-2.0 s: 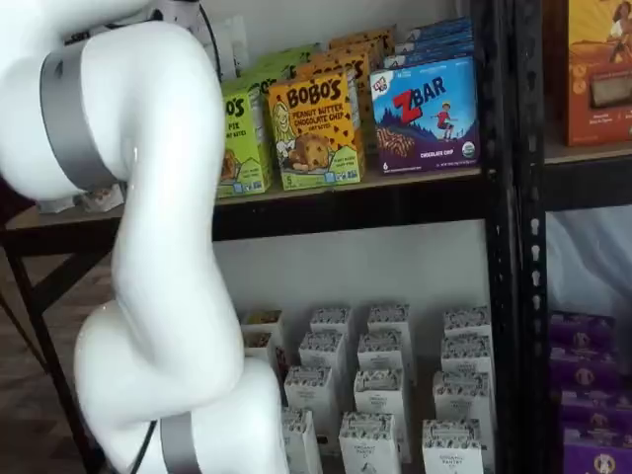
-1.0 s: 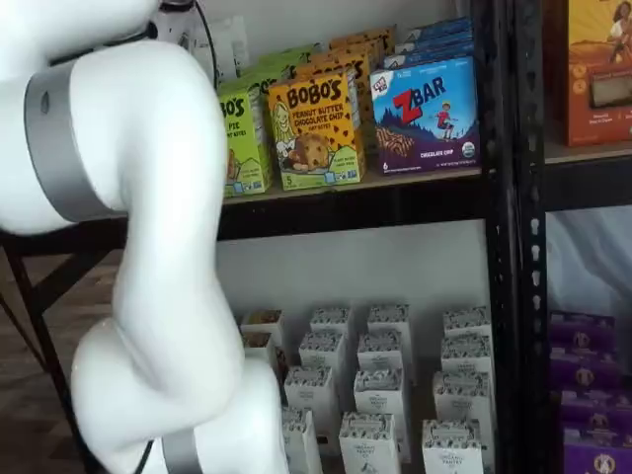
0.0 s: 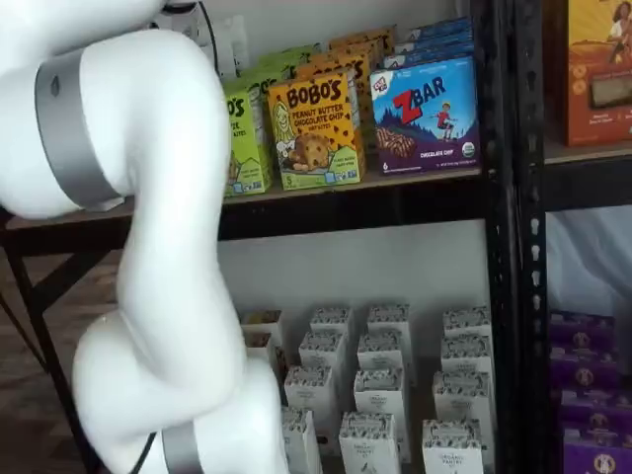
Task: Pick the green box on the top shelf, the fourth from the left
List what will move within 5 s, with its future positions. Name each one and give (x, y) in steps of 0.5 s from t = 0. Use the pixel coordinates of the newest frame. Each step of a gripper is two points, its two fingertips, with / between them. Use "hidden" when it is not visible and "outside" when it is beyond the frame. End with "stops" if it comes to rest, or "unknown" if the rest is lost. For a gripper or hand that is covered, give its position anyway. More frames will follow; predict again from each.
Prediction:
robot gripper: (155, 125)/(217, 118) (160, 123)/(221, 115) (164, 121)/(223, 113) (168, 120)/(225, 112) (170, 119)/(226, 111) (173, 118)/(227, 111) (174, 118)/(228, 111) (176, 120)/(229, 112) (179, 122)/(230, 115) stops

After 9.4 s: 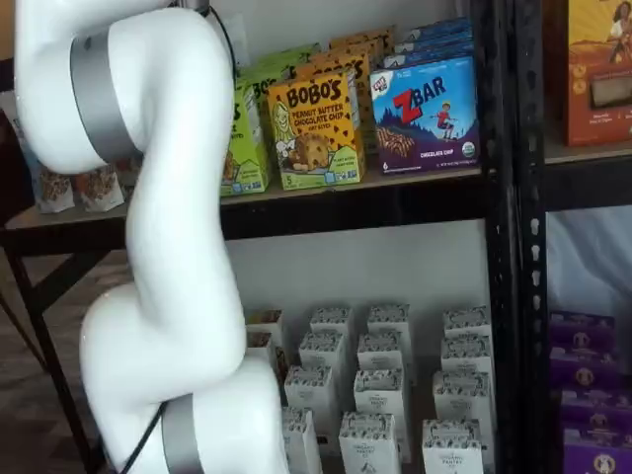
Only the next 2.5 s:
green Bobo's snack box: (224, 140) (219, 139) (213, 135) (212, 132) (212, 138) (211, 143)
robot gripper: (181, 123)/(226, 116) (176, 122)/(222, 114) (169, 118)/(216, 110) (166, 115)/(215, 107) (164, 119)/(215, 111) (162, 124)/(214, 116)

